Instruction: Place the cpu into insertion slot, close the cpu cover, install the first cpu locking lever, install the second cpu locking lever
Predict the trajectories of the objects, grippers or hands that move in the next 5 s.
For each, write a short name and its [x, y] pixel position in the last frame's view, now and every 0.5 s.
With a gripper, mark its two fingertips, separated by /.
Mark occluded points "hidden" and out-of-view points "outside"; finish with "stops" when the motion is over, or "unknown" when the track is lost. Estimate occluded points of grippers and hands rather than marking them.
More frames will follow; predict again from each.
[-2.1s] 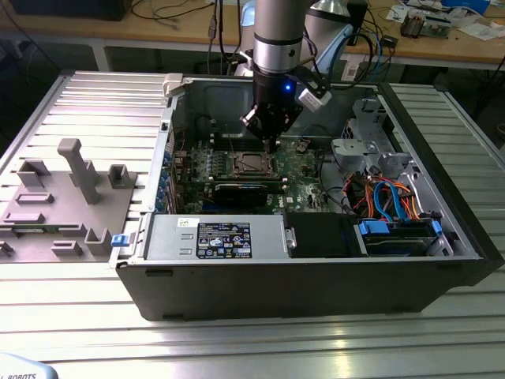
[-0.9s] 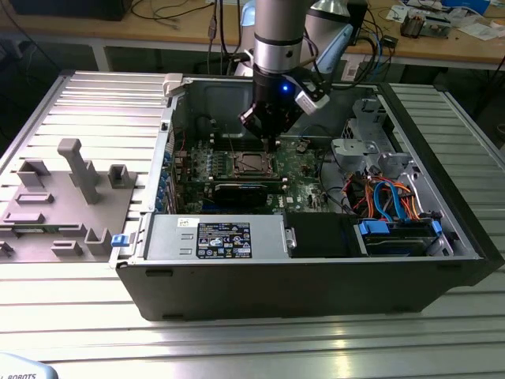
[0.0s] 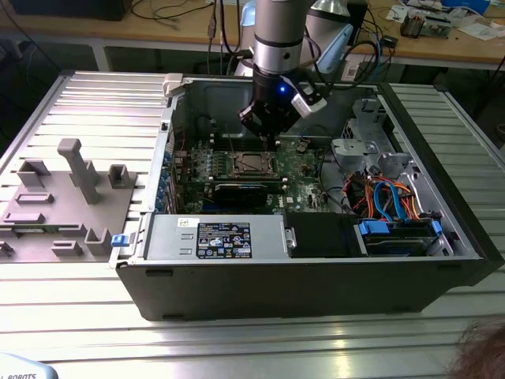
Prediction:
gripper: [268, 148]/[268, 148] [268, 147]/[268, 147] [268, 147]/[268, 147] [268, 147]/[267, 147] [263, 147]/[263, 147] [264, 145]/[263, 145] [263, 144]/[263, 144] [260, 144]/[259, 144] [257, 144]/[256, 144] [254, 144]/[253, 144] [251, 144]/[251, 144]

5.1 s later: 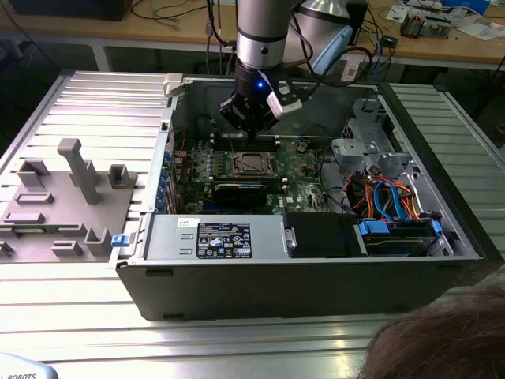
gripper: [250, 144]/[250, 144] [247, 144]/[247, 144] [244, 144]/[243, 144] [241, 144]/[241, 144] [233, 144]/[233, 144] [225, 144]/[225, 144] [221, 143]/[221, 143] [220, 139]/[219, 139] [220, 135]/[219, 135] stops

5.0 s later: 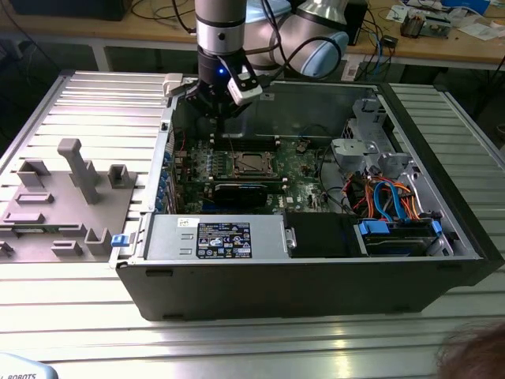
thin metal cpu locking lever: [230, 140] [231, 140] [232, 140] [234, 140] [238, 140] [249, 144] stops
gripper: [221, 132]/[221, 132] [225, 132]/[225, 132] [227, 132]/[227, 132] [230, 132]/[230, 132] [234, 133]/[234, 133] [237, 133]/[237, 133] [242, 133]/[241, 133] [245, 133]/[245, 133] stops

